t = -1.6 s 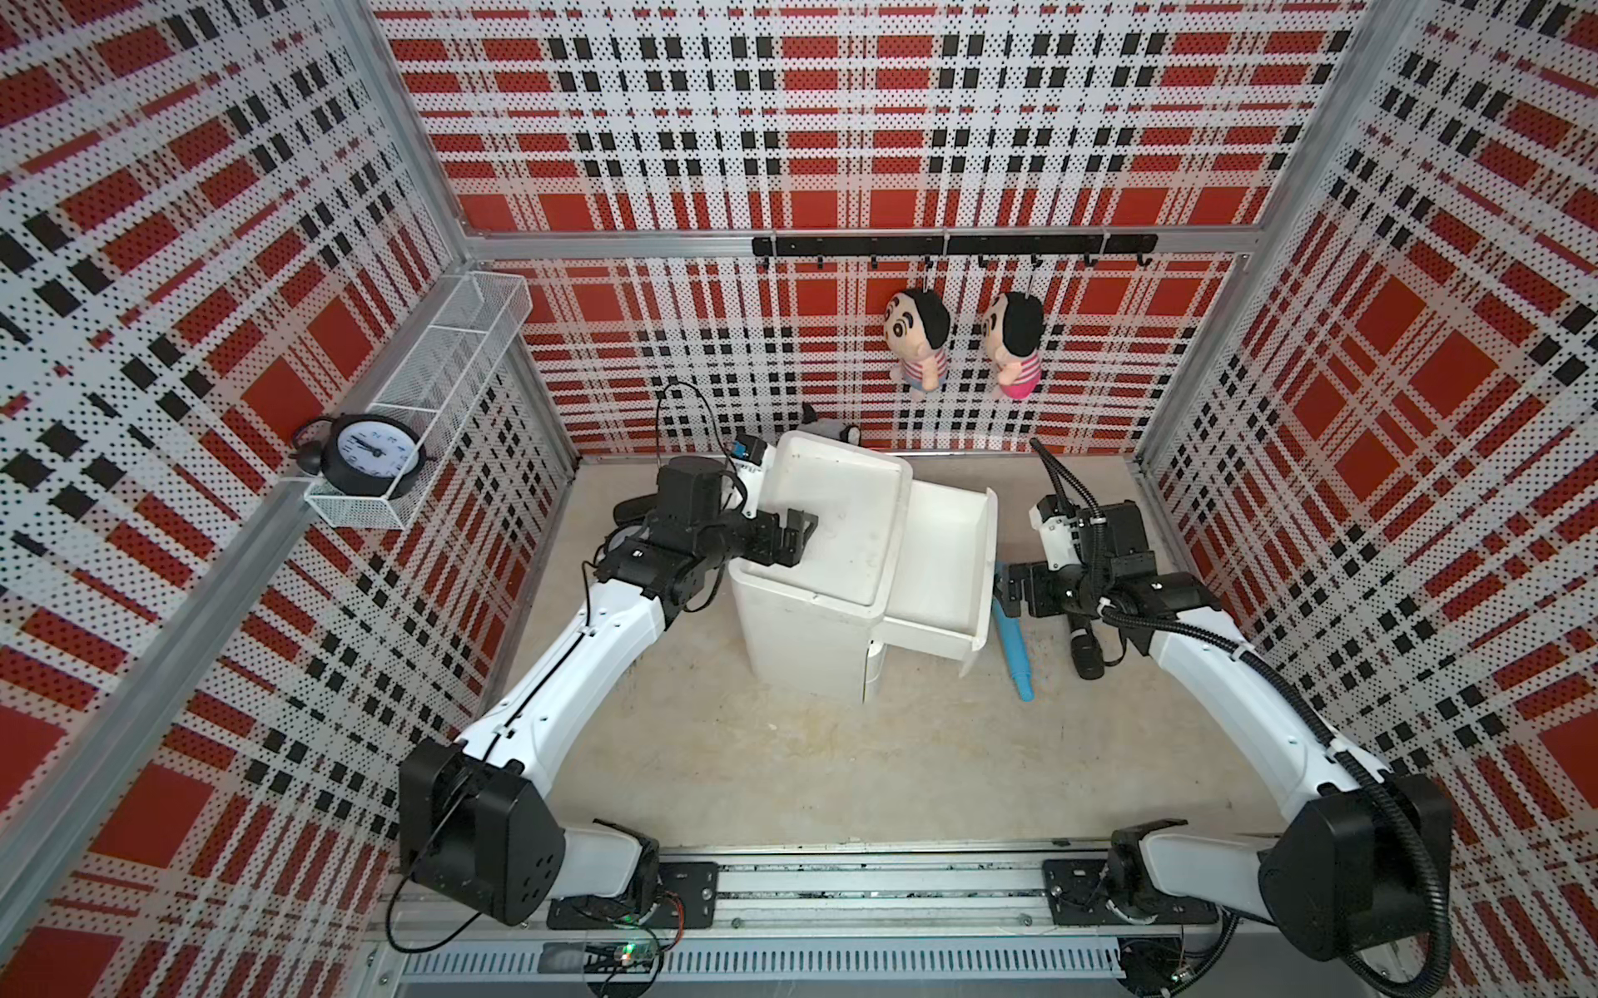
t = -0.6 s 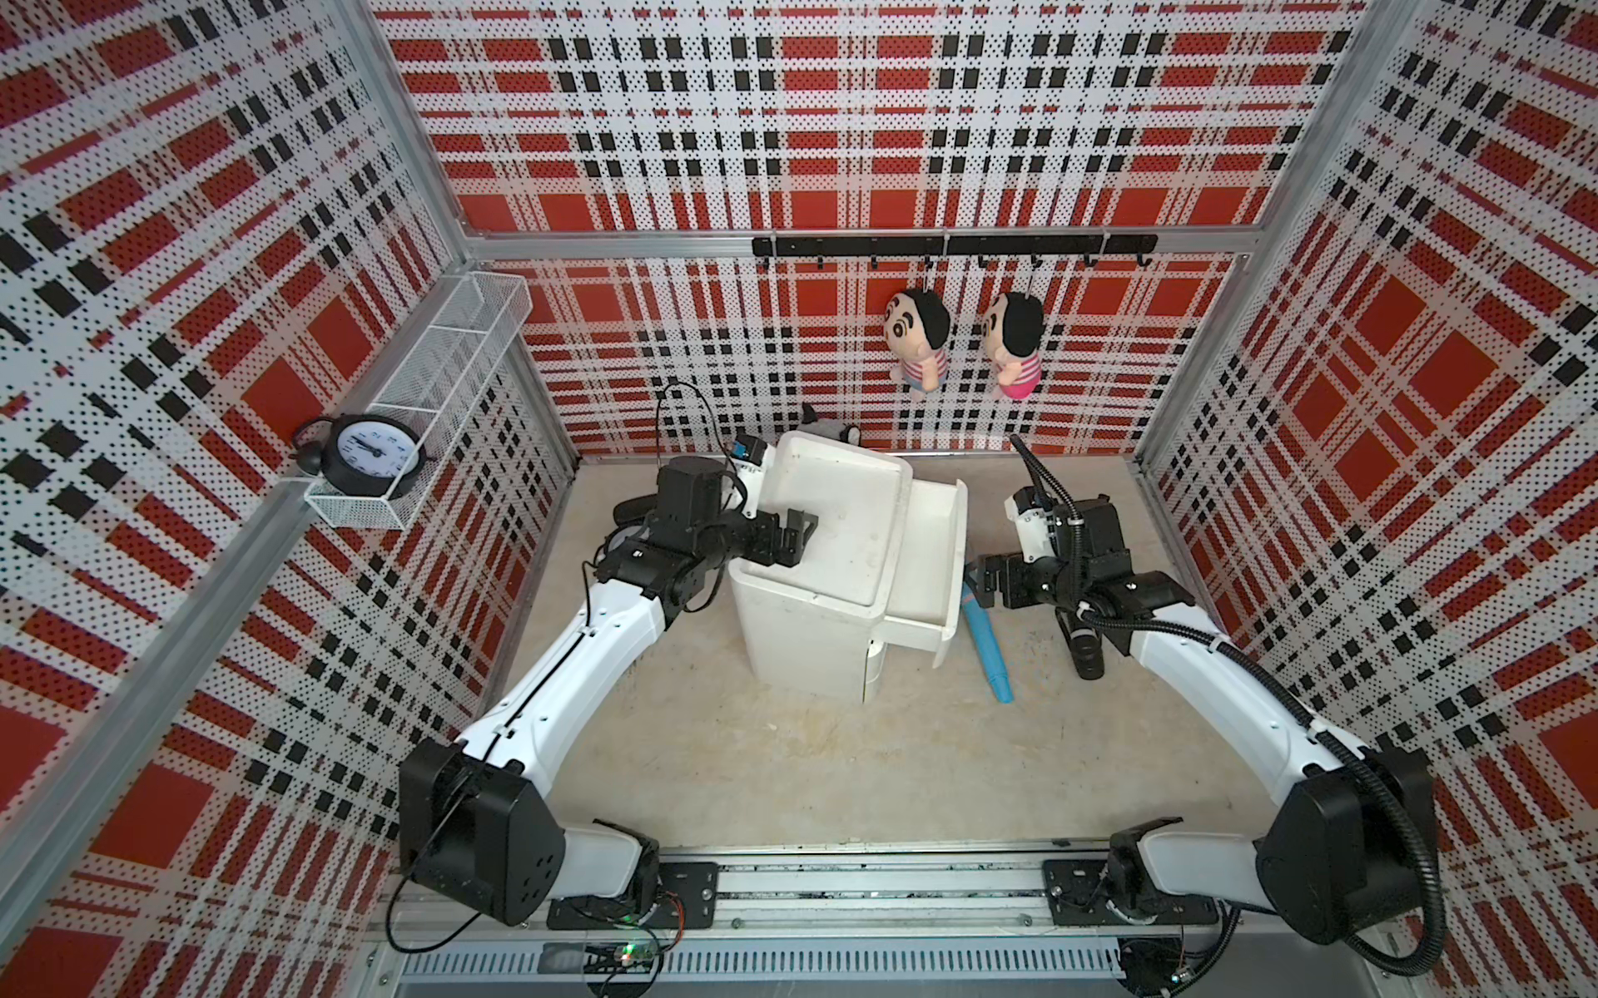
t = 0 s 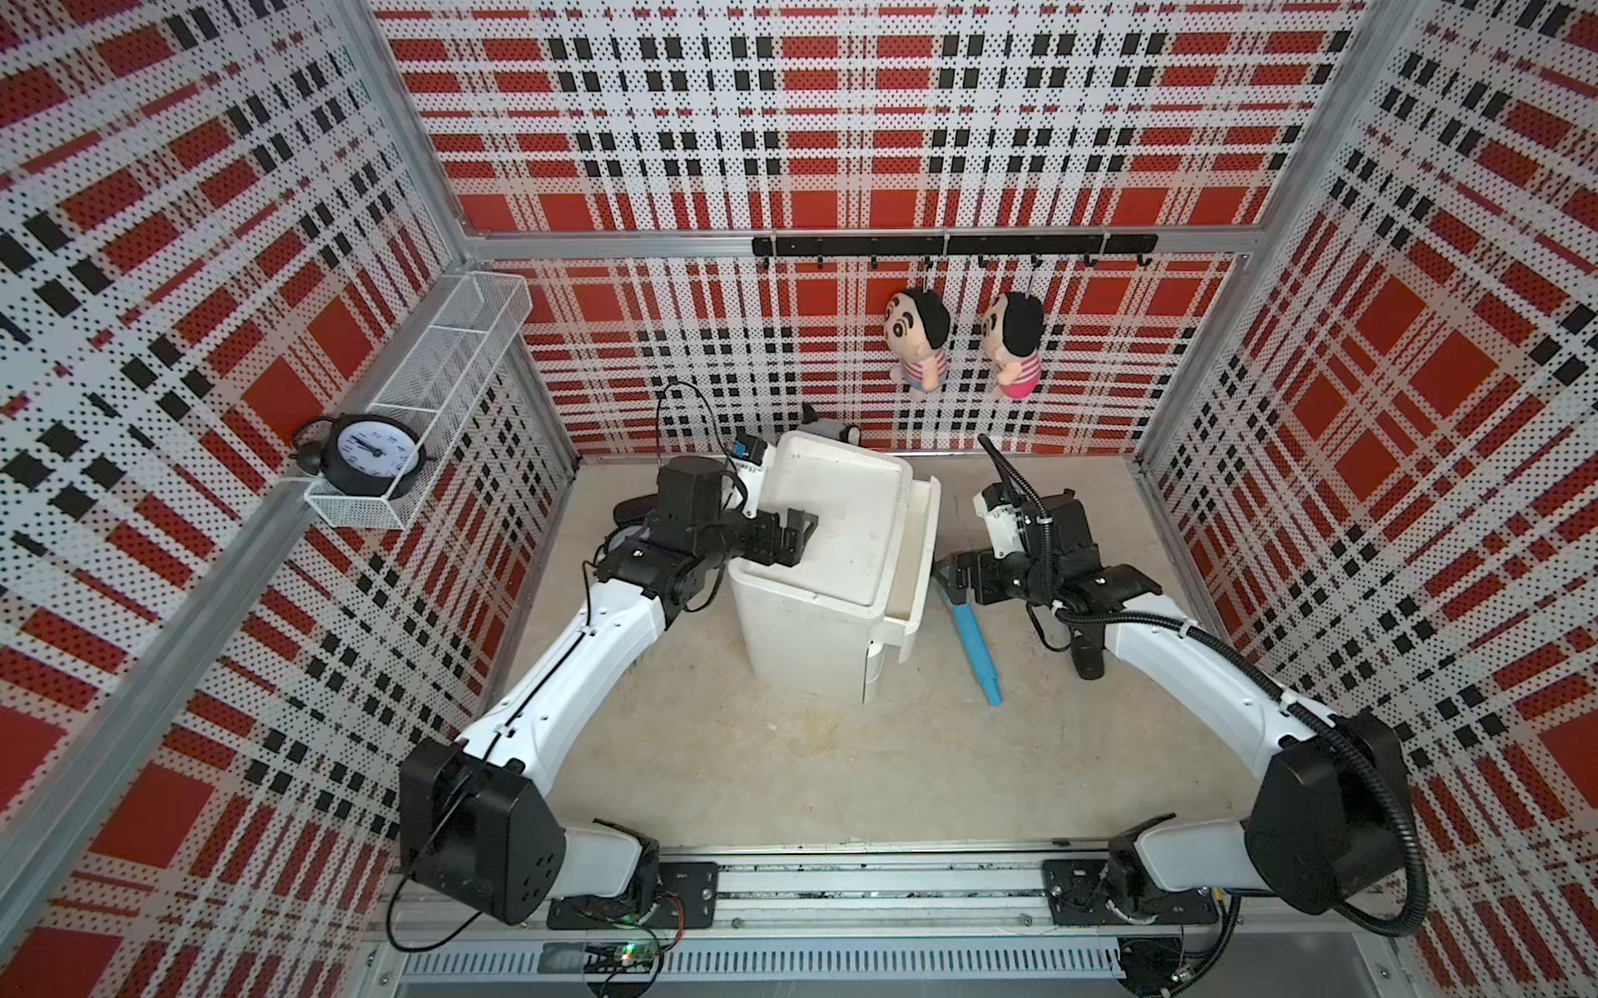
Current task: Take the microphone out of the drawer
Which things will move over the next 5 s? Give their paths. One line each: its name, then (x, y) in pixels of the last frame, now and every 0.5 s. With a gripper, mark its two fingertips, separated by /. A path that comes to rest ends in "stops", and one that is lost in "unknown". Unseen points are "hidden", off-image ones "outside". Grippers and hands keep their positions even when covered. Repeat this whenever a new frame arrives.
blue microphone: (969, 634) (955, 637) (943, 639) (939, 641) (939, 641) (939, 641) (941, 641) (946, 639) (972, 632) (1030, 622) (1082, 614)
robot's right gripper: (932, 570)/(985, 559) (905, 567)/(957, 555) (901, 567)/(953, 555) (920, 623)/(973, 611) (925, 638)/(980, 627) (927, 630)/(982, 618) (926, 639)/(965, 629) (933, 641)/(957, 635) (947, 643)/(967, 638) (1022, 619)/(1044, 618) (1077, 611)/(1100, 613)

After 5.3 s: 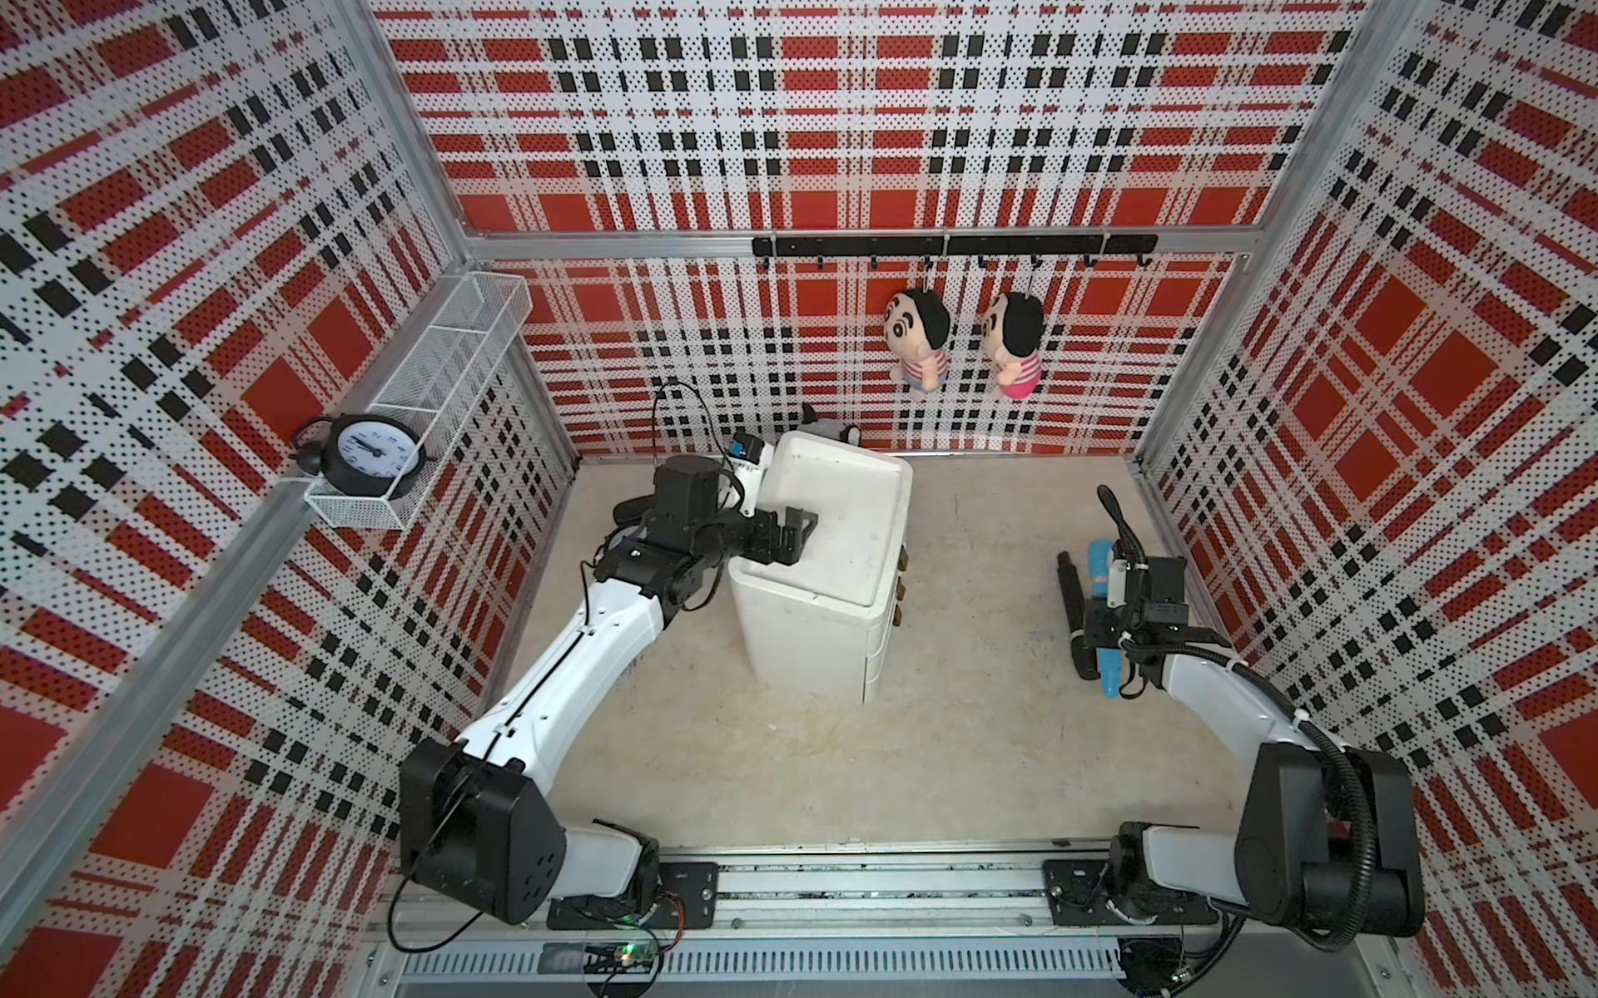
robot's right gripper: (1095, 613)/(1119, 615) (1113, 619)/(1136, 623) (1104, 621)/(1131, 625) (1105, 614)/(1138, 620) (1086, 571)/(1145, 580) (985, 582)/(1030, 578) (929, 592)/(950, 588) (902, 597)/(915, 593) (897, 593)/(904, 590) stops

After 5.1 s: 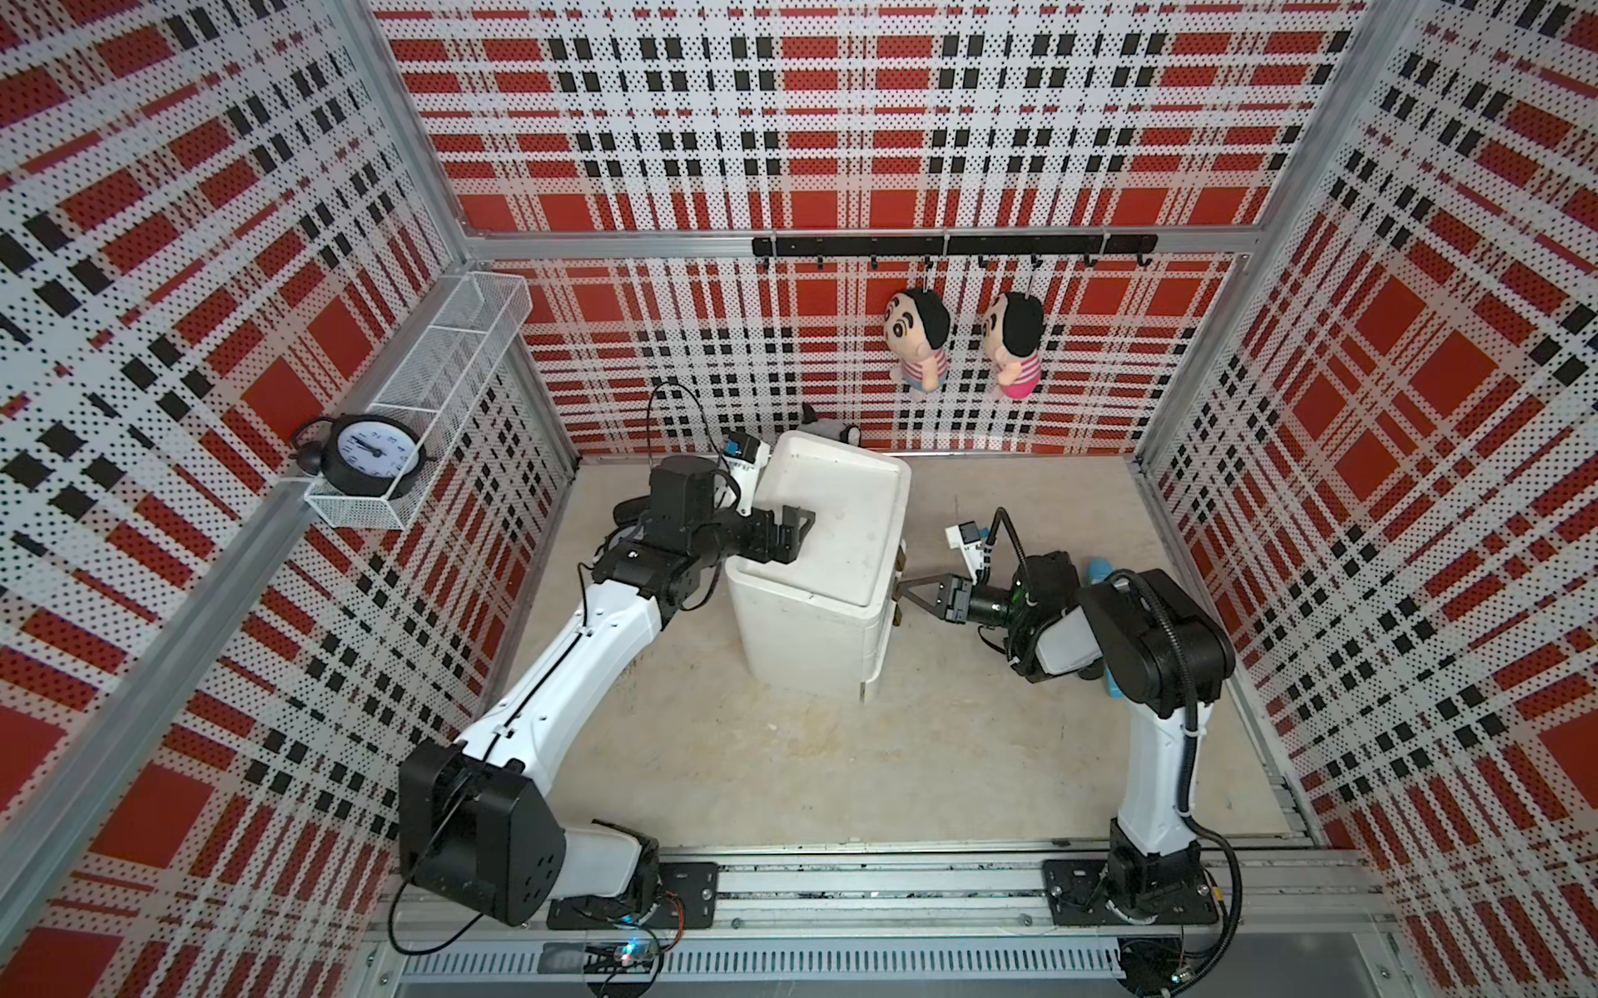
white lower drawer: (849, 591) (849, 591) (881, 594) (904, 596) (927, 598) (935, 600) stops
orange microphone: hidden hidden (879, 596) (904, 599) (929, 601) (937, 602) stops
robot's right gripper: (898, 589)/(898, 589) (905, 590)/(905, 590) (940, 593)/(941, 592) (976, 594)/(977, 594) (1001, 597)/(1002, 597) (1011, 609)/(1013, 609) (1021, 604)/(1024, 604) (1034, 593)/(1091, 589) (1035, 546)/(1092, 544) (961, 568)/(1015, 556) (941, 573)/(979, 565)

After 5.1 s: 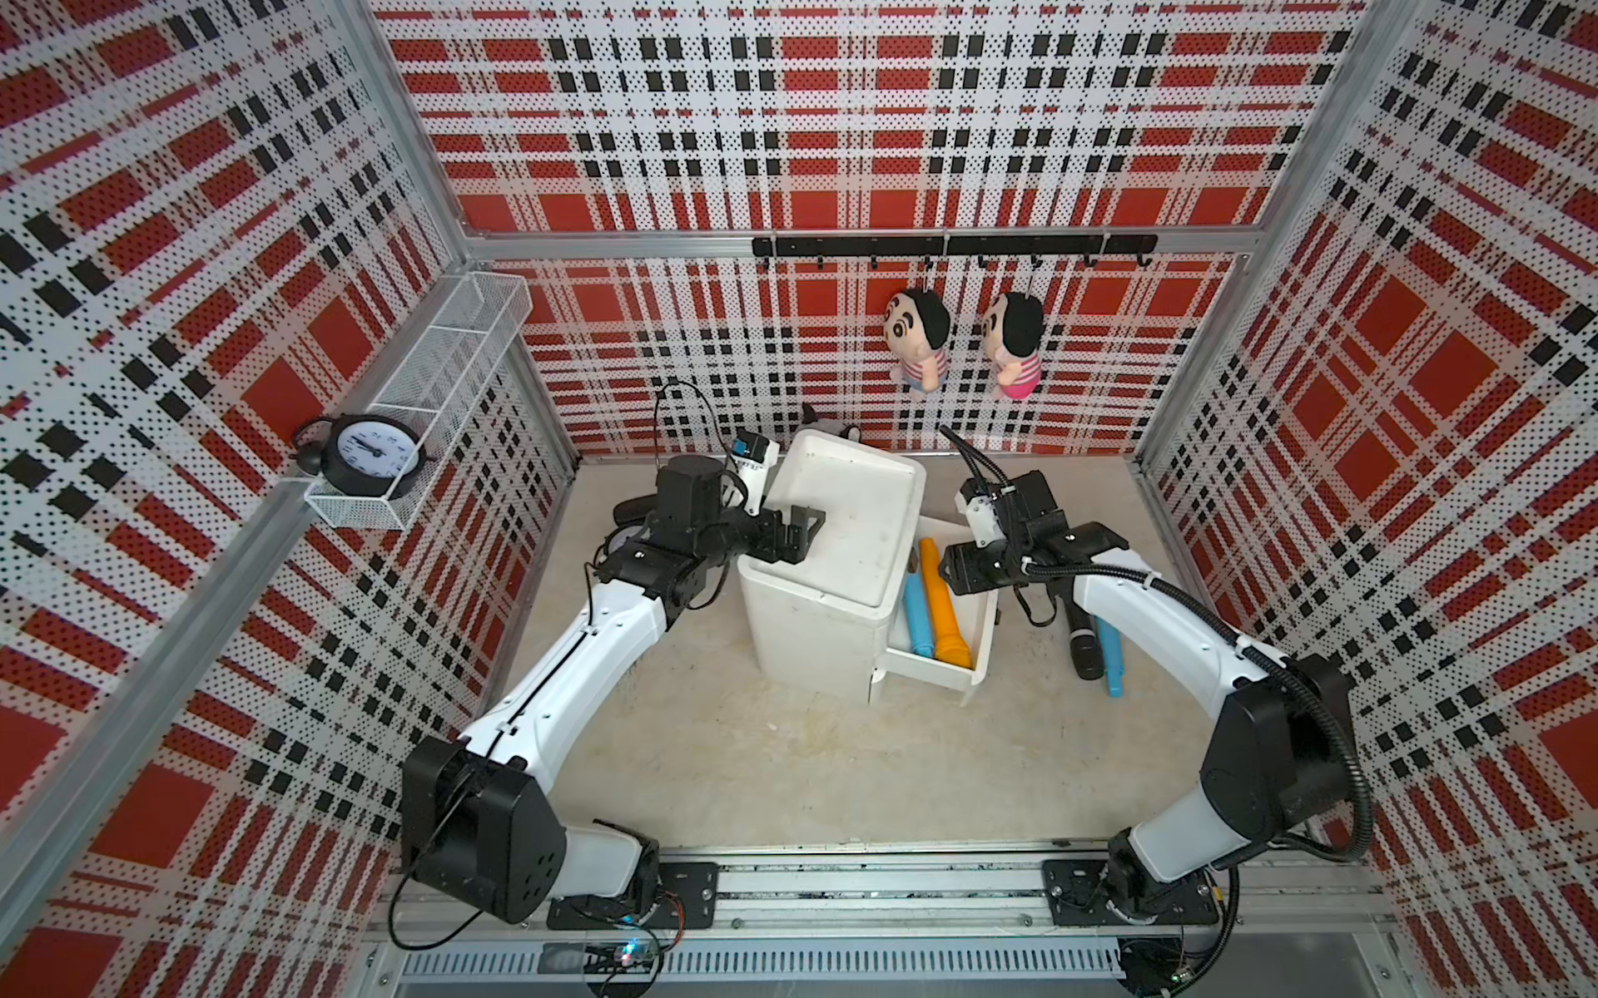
orange microphone: (944, 604) (944, 604) (944, 604) (944, 604) (942, 604) (947, 598) (958, 586) (983, 560) (1011, 534) (1041, 522) (1054, 562)
robot's right gripper: (939, 571)/(975, 563) (934, 575)/(961, 569) (928, 579)/(956, 573) (924, 586)/(950, 579) (924, 581)/(945, 577) (925, 580)/(946, 577) (950, 552)/(971, 553) (965, 533)/(985, 533) (1001, 499)/(1018, 503) (1063, 488)/(1072, 495) (1076, 542)/(1091, 549)

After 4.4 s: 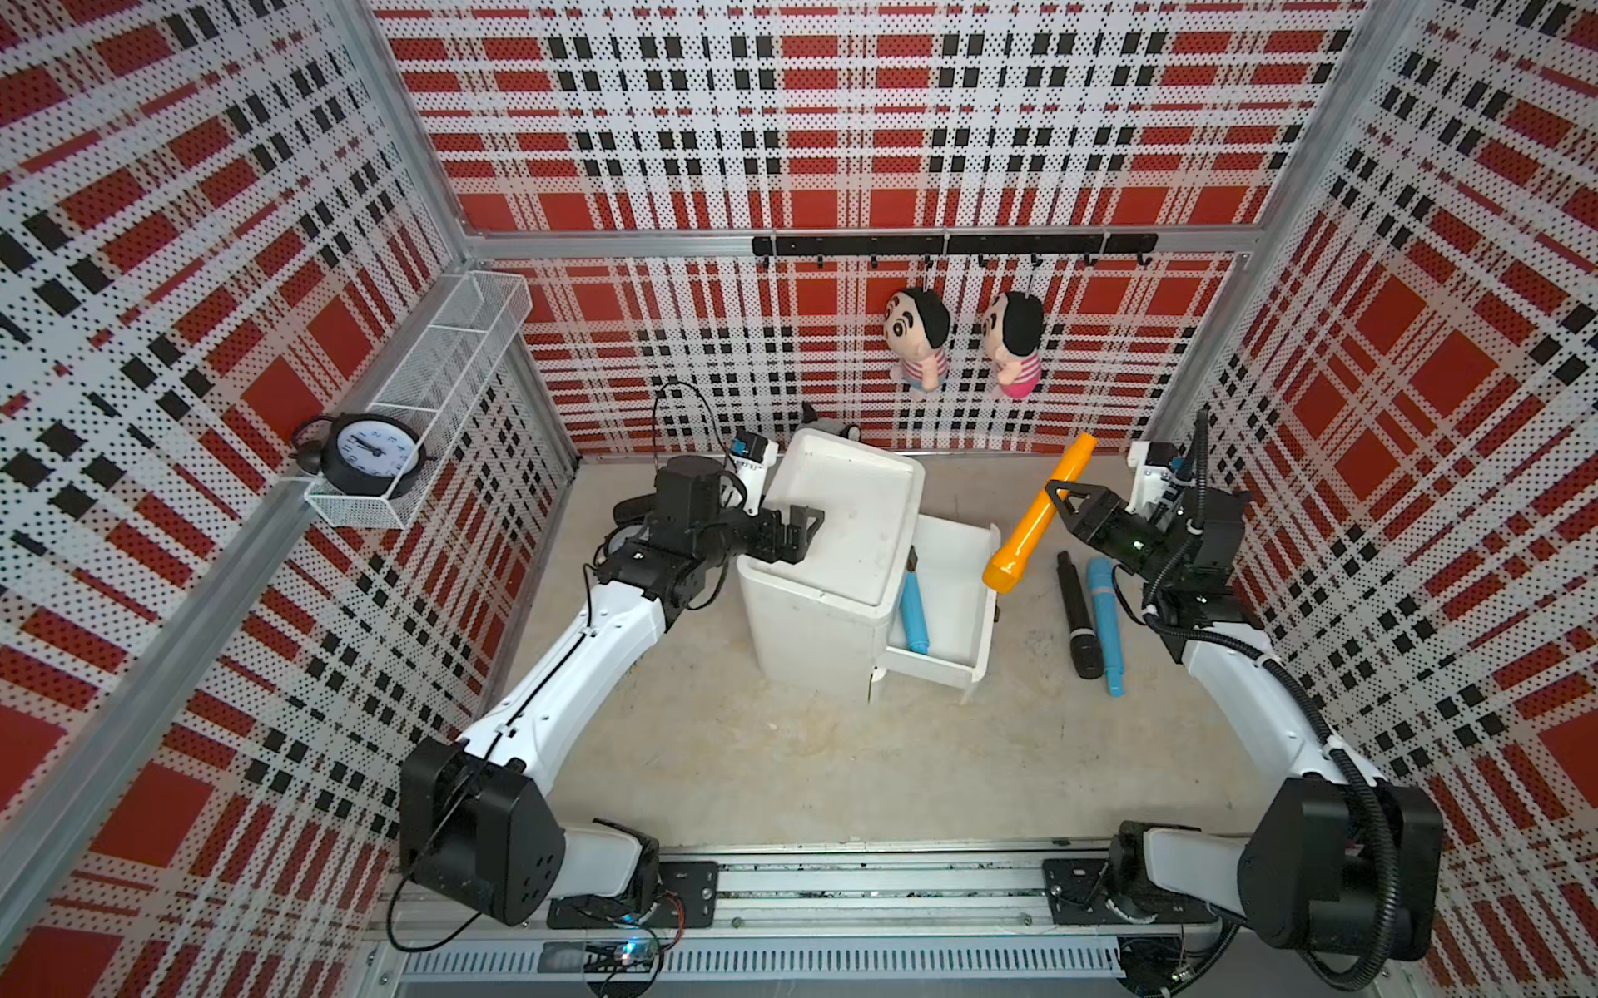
orange microphone: (1039, 514) (1051, 554) (1064, 593) (1050, 615) (1050, 624) stops
robot's right gripper: (1051, 486)/(1060, 493) (1075, 530)/(1088, 537) (1062, 569)/(1082, 573) (1039, 592)/(1059, 594) (1039, 595)/(1059, 595) (1041, 600)/(1061, 599) (1040, 609)/(1060, 608) (1036, 604)/(1063, 602) (1032, 585)/(1075, 583) (1024, 558)/(1088, 554) (990, 546)/(1050, 535)

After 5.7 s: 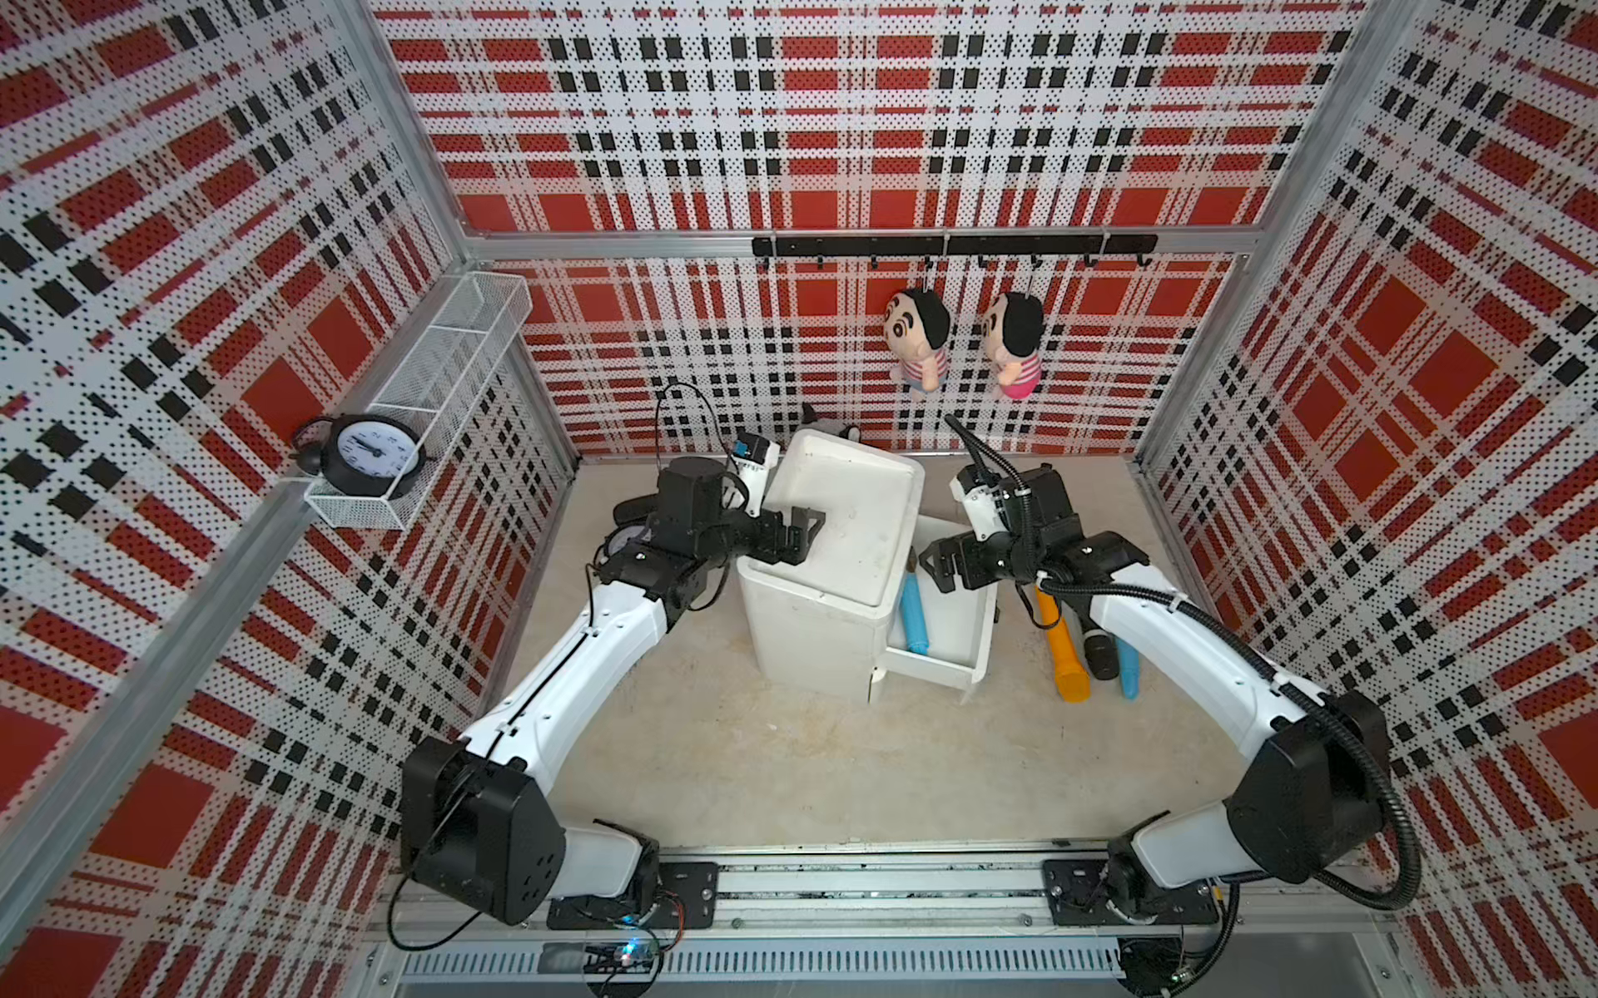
robot's right gripper: (920, 560)/(975, 542) (905, 590)/(951, 575) (901, 597)/(942, 584) (901, 598)/(936, 589) (908, 599)/(933, 593) (909, 597)/(929, 592) (916, 594)/(936, 591) (911, 596)/(937, 591) (904, 588)/(933, 583) (910, 583)/(930, 580) (915, 576)/(935, 575)

